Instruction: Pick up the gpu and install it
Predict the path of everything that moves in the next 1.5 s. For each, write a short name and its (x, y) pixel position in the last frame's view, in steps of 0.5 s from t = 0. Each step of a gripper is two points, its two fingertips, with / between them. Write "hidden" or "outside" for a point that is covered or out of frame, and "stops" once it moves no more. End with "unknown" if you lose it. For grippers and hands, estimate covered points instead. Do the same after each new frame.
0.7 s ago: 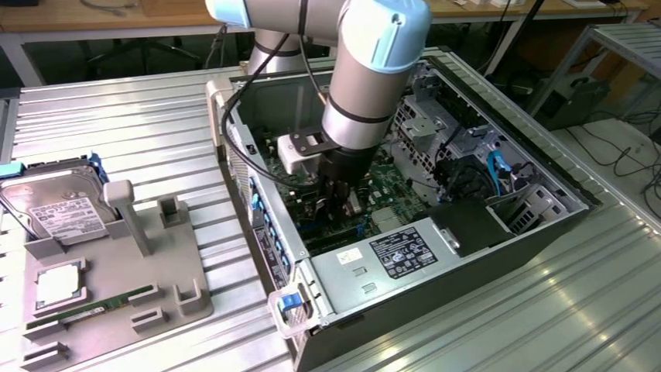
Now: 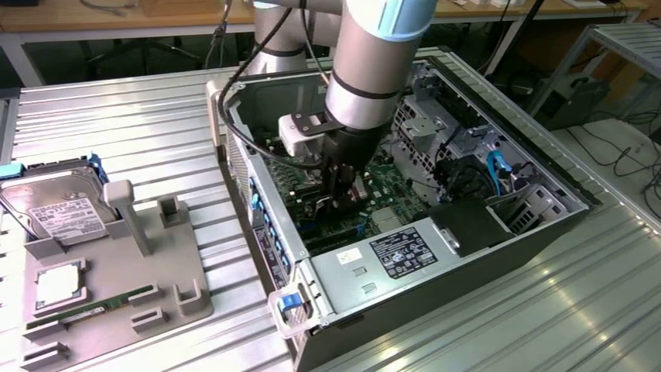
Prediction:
gripper: (327, 195)/(334, 208) (329, 186)/(337, 200) (332, 178)/(340, 192) (335, 182)/(338, 188)

